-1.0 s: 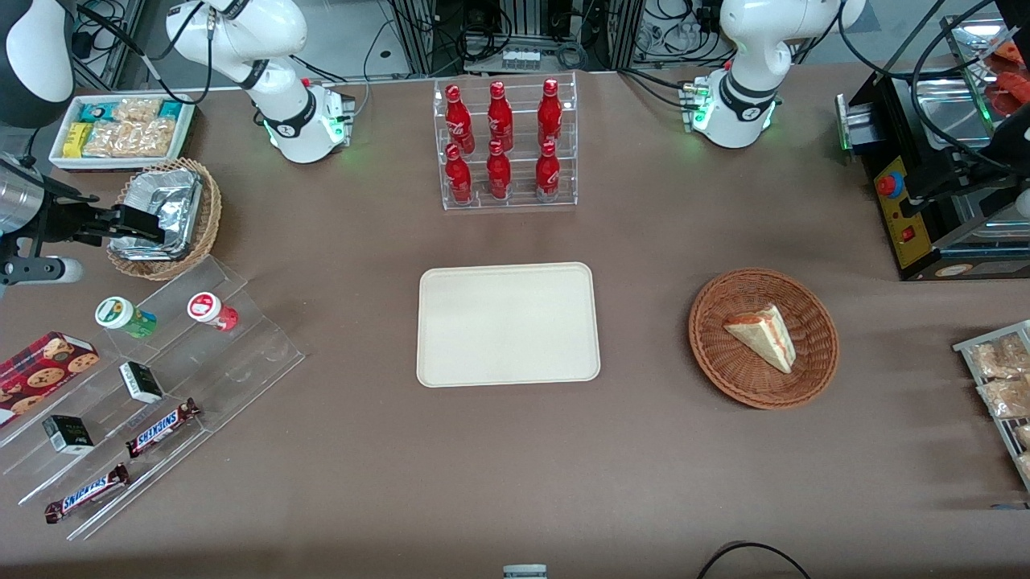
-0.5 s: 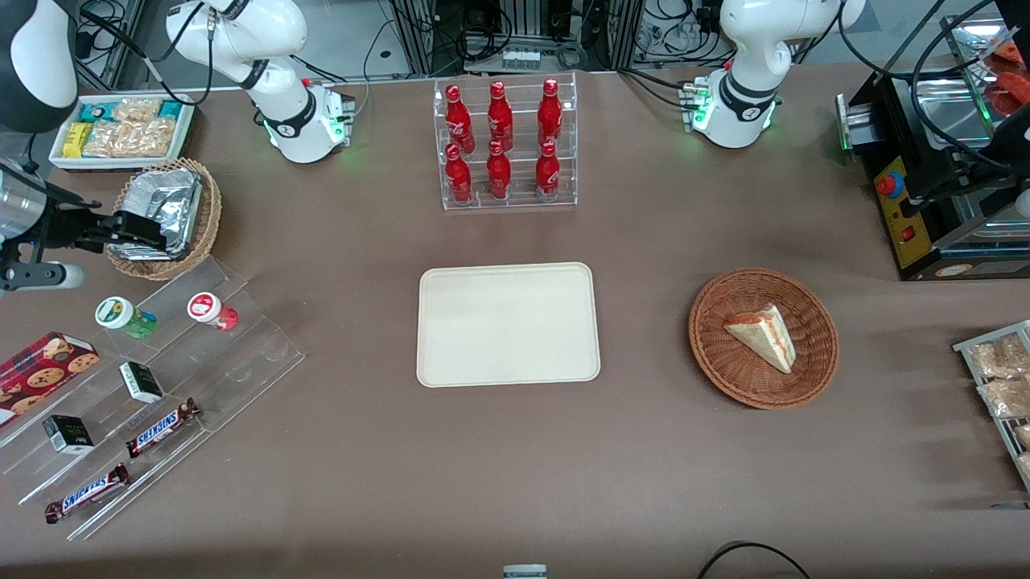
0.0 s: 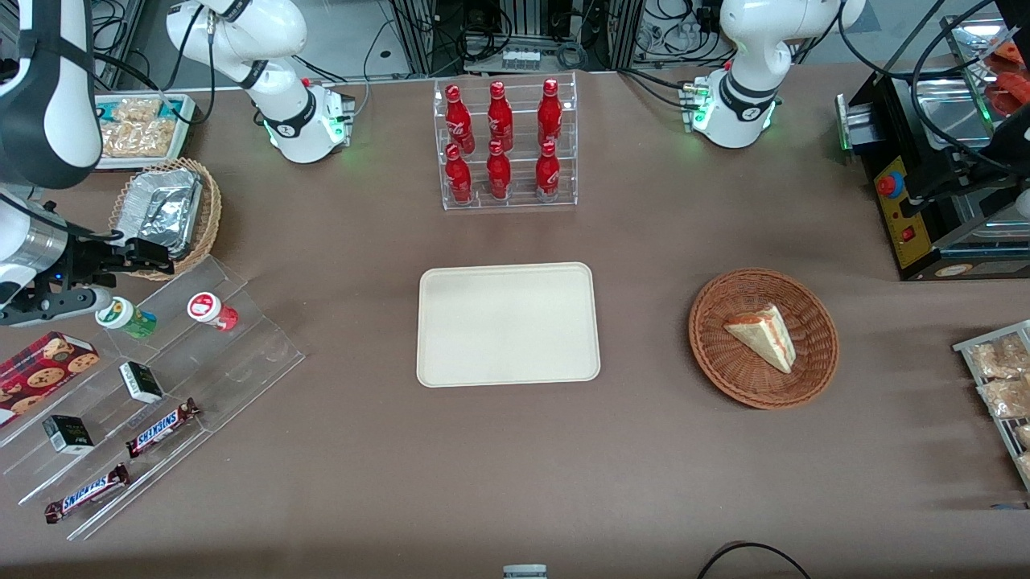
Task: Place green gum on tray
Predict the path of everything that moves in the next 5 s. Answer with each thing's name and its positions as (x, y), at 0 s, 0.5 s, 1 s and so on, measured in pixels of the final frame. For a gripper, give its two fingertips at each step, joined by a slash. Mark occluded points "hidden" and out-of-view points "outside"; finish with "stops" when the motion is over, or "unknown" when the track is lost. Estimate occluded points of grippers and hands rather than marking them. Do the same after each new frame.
green gum bottle with white lid: (126, 317) (126, 317) (126, 317) (126, 317) (126, 317) (126, 317) (130, 320) (193, 326) (273, 325) (330, 318) hidden
gripper: (117, 281)/(170, 270) (104, 307)/(152, 279) (95, 323)/(138, 288) (93, 329)/(135, 295) (97, 330)/(137, 297) (111, 324)/(136, 303) (111, 329)/(137, 306) (168, 335)/(195, 313) (259, 330)/(285, 312) (337, 321)/(365, 309) (413, 316)/(441, 309)

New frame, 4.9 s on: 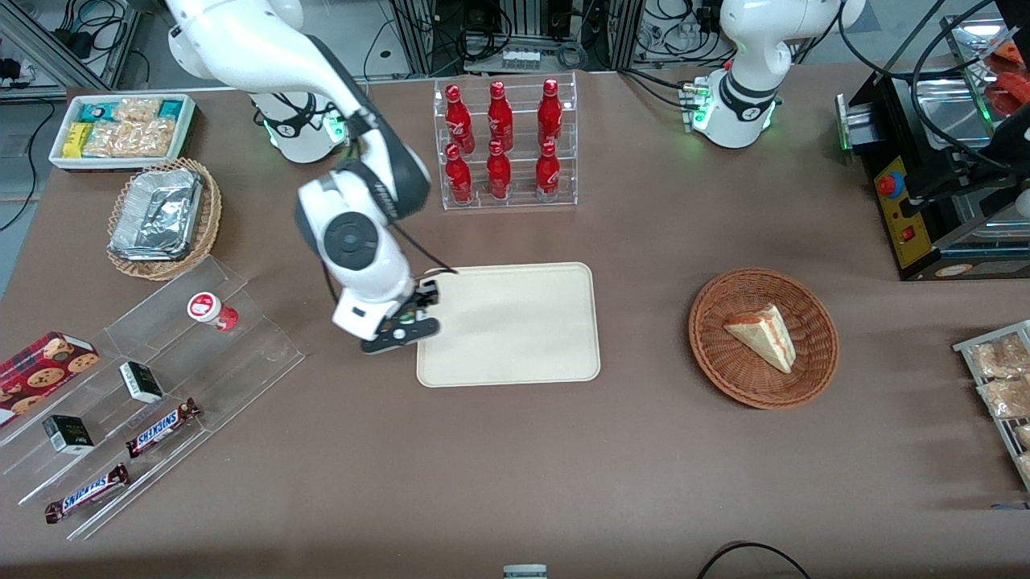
gripper: (393, 318)/(421, 309) (451, 316)/(479, 312) (483, 316)/(510, 314) (489, 317)/(515, 316) (484, 318)/(518, 316) (481, 319)/(523, 316) (472, 317)/(515, 309) (413, 304)/(461, 292) (338, 295)/(389, 279) (256, 284)/(312, 271) (177, 281)/(234, 277)

